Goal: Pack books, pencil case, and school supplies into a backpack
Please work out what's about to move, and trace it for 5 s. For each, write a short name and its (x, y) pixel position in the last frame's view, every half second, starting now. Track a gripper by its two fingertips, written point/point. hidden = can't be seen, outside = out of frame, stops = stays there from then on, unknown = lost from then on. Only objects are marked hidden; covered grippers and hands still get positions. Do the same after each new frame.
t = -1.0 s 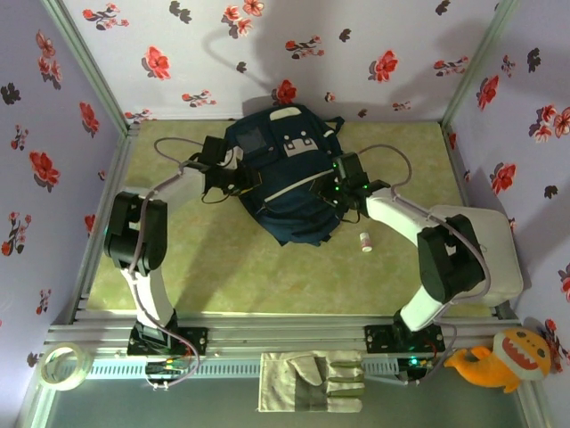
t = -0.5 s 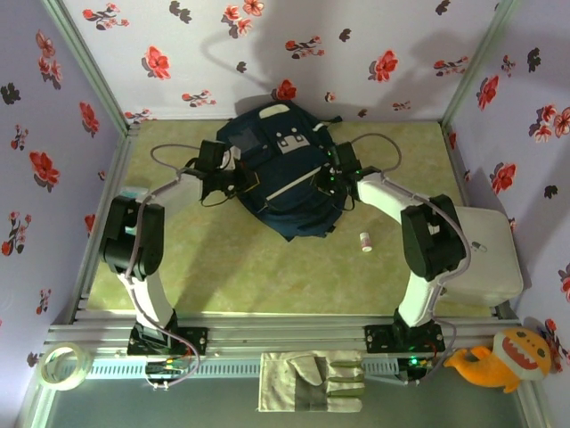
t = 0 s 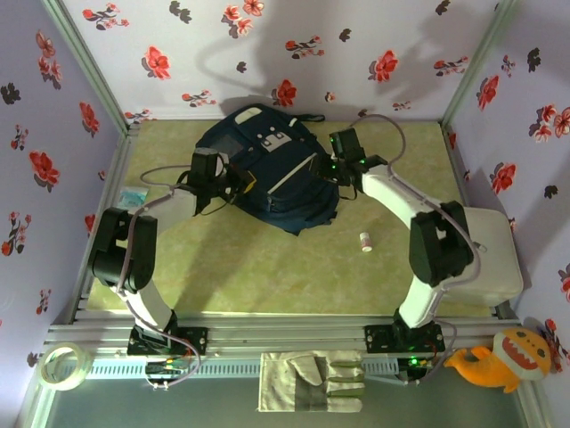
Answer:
navy blue backpack: (270, 168) (270, 168) (270, 168) (270, 168) (270, 168) (270, 168) (270, 169) (264, 177) (258, 177) (254, 174) (252, 175)
robot's left gripper: (254, 179)/(254, 179) (255, 178)/(255, 178) (256, 178)/(256, 178) (255, 178)/(255, 178) (253, 181)/(253, 181) (252, 183)/(252, 183) (248, 184)/(248, 183) (211, 187)/(224, 176) (209, 208)/(217, 196) (215, 201)/(217, 199) (208, 196)/(208, 196)
robot's right gripper: (315, 167)/(328, 171) (274, 201)/(284, 201) (266, 206)/(272, 206) (269, 203)/(271, 203) (291, 209)/(293, 209) (308, 197)/(309, 197) (318, 193)/(319, 193) (281, 219)/(282, 219) (253, 210)/(253, 210) (253, 210)/(253, 210) (282, 202)/(282, 202)

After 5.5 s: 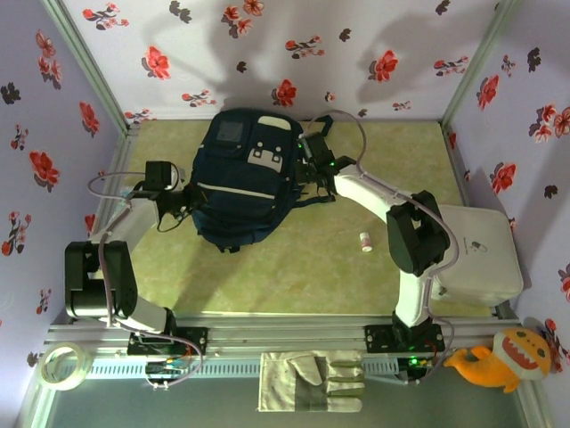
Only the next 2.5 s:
robot's left gripper: (203, 201)/(203, 201) (200, 202)/(205, 197) (149, 188)/(176, 170) (119, 227)/(147, 207) (139, 215)/(169, 204) (149, 211)/(179, 204)
robot's right gripper: (304, 168)/(305, 168) (290, 192)/(307, 188) (334, 167)/(368, 168) (398, 194)/(431, 206) (398, 205)/(430, 214) (386, 198)/(417, 204)

